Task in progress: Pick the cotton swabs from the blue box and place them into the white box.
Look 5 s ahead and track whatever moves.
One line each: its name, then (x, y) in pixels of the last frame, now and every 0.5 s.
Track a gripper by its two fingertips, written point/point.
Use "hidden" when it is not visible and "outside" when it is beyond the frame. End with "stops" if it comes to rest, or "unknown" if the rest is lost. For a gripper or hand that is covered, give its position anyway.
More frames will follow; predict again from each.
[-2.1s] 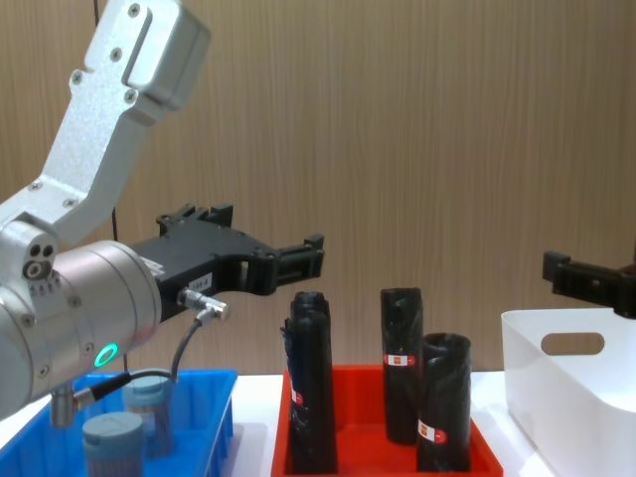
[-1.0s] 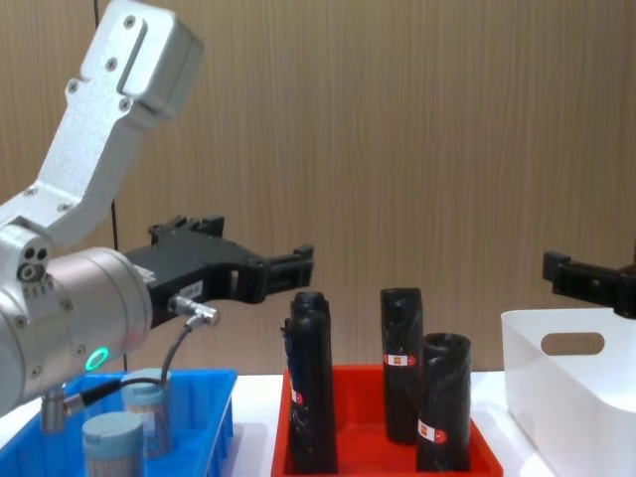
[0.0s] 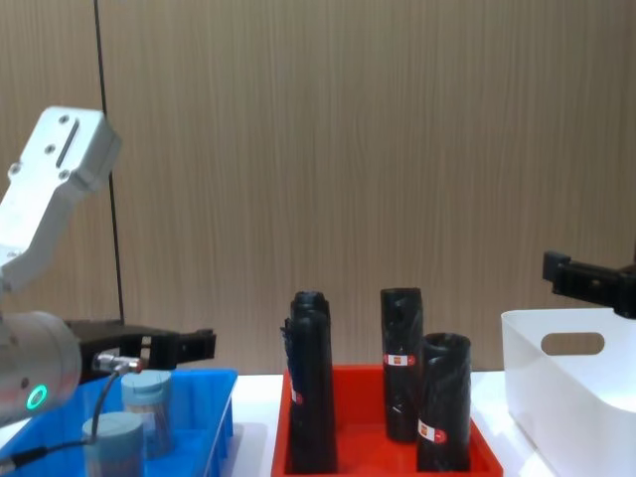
cotton swab jar with light blue lid: (114, 462) (114, 462) (114, 462) (114, 462) (115, 460) (124, 444) (151, 395) (197, 352) (251, 328) (306, 316) (334, 312)
left gripper: (209, 344)/(115, 330) (178, 381)/(84, 375) (158, 406)/(66, 403) (160, 422)/(71, 419) (160, 431)/(81, 428) (160, 418)/(101, 415) (185, 370)/(125, 365) (228, 329)/(172, 320) (279, 304)/(228, 294) (330, 291)/(284, 279) (357, 287)/(313, 273)

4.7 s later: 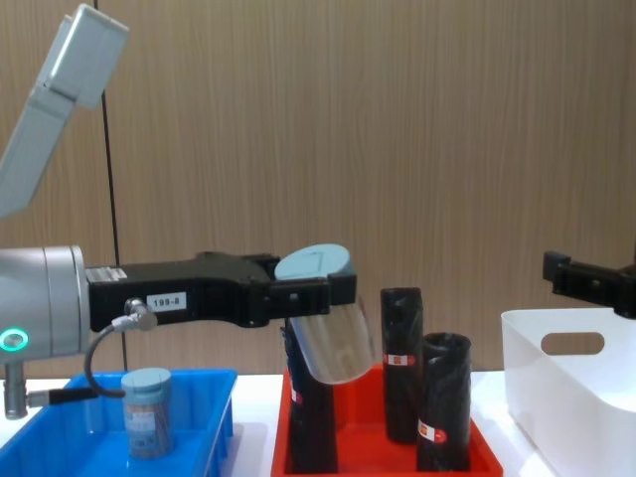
cotton swab jar with light blue lid: (326, 313) (340, 311) stops
left gripper: (349, 288)/(305, 275) (362, 286)/(318, 272) (364, 285)/(320, 271) (366, 284)/(322, 270) stops
right gripper: (550, 266)/(634, 250) (550, 266)/(634, 250) (524, 285)/(604, 265) (498, 303)/(571, 280) (461, 325)/(529, 295) (424, 347)/(487, 310) (386, 362)/(447, 319) (349, 364)/(412, 318) (321, 366)/(386, 319) (315, 363)/(363, 326) (314, 360)/(350, 331)

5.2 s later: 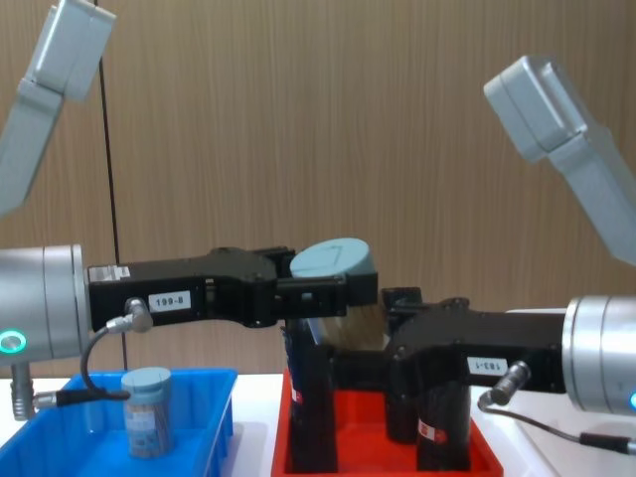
cotton swab jar with light blue lid: (343, 312) (416, 292) (488, 271) hidden hidden hidden hidden hidden hidden hidden hidden
left gripper: (371, 288)/(321, 264) (371, 289)/(320, 263) (372, 290)/(319, 261) (372, 290)/(319, 260) (372, 290)/(319, 260) (372, 291)/(318, 261) (373, 293)/(314, 262) (373, 295)/(307, 262) (364, 289)/(290, 256) (350, 278)/(270, 245) (338, 269)/(253, 234)
right gripper: (313, 360)/(348, 332) (386, 336)/(428, 310) (459, 312)/(509, 289) (520, 315)/(559, 295) (578, 326)/(602, 309) (620, 333)/(634, 319) (601, 329)/(634, 313) (580, 322)/(634, 305) (557, 293)/(634, 276) (548, 266)/(634, 250) (548, 267)/(634, 251)

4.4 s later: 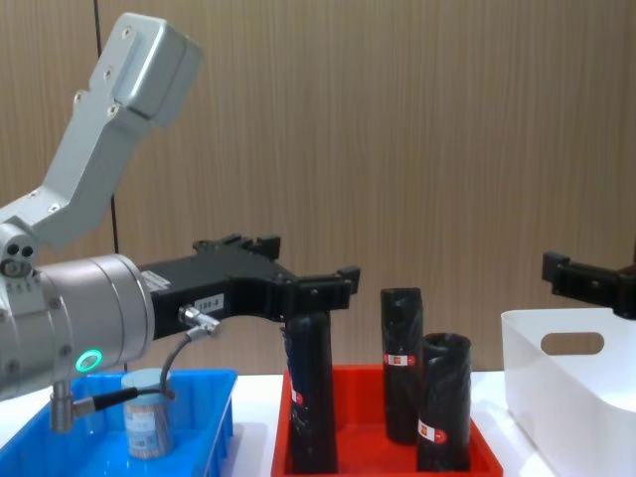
black garbage bag roll: (443, 415) (443, 415) (443, 415) (443, 415) (443, 415) (443, 415) (443, 415) (443, 415) (443, 415) (442, 415) (436, 388)
left gripper: (353, 280)/(273, 247) (340, 271)/(257, 236) (328, 262)/(240, 225) (318, 254)/(226, 217) stops
right gripper: (549, 266)/(634, 250) (548, 267)/(634, 251) (548, 267)/(634, 251) (543, 274)/(630, 257) (515, 307)/(599, 287) (472, 344)/(553, 318) (431, 373)/(517, 339) (419, 381)/(489, 351) (414, 381)/(474, 354) (408, 375)/(459, 356) (403, 325)/(456, 314)

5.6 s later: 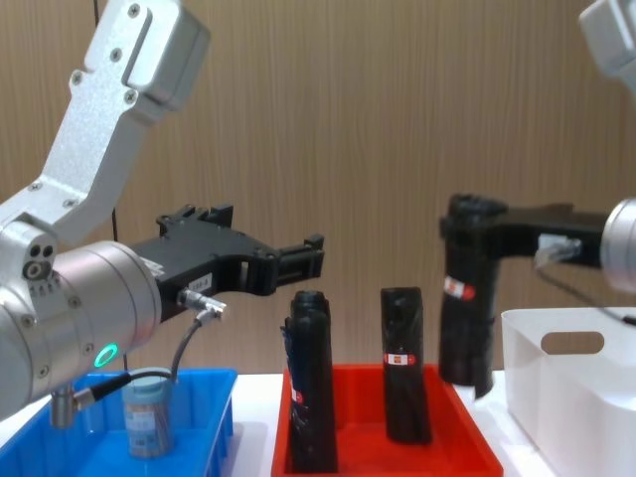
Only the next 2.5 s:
black garbage bag roll: (471, 292) (548, 234) (600, 241) (609, 299) (618, 357) (623, 392)
right gripper: (445, 229)/(499, 218) (522, 173)/(578, 163) (572, 179)/(629, 169) (578, 215)/(631, 205) (584, 252)/(634, 240) (588, 273)/(634, 261)

